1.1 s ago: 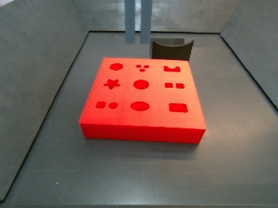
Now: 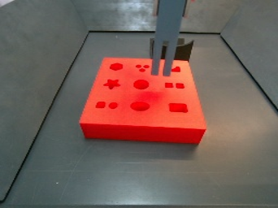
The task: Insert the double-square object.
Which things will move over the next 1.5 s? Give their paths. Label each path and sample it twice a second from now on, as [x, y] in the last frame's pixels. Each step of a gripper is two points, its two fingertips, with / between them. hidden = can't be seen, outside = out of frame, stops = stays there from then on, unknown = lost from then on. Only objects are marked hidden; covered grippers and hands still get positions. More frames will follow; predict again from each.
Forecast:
blue double-square peg: [169, 29] [178, 45] [182, 50] [181, 66]
robot gripper: [156, 16]/[185, 17] [167, 35]/[194, 37] [171, 41]/[198, 42] [170, 57]/[195, 59]

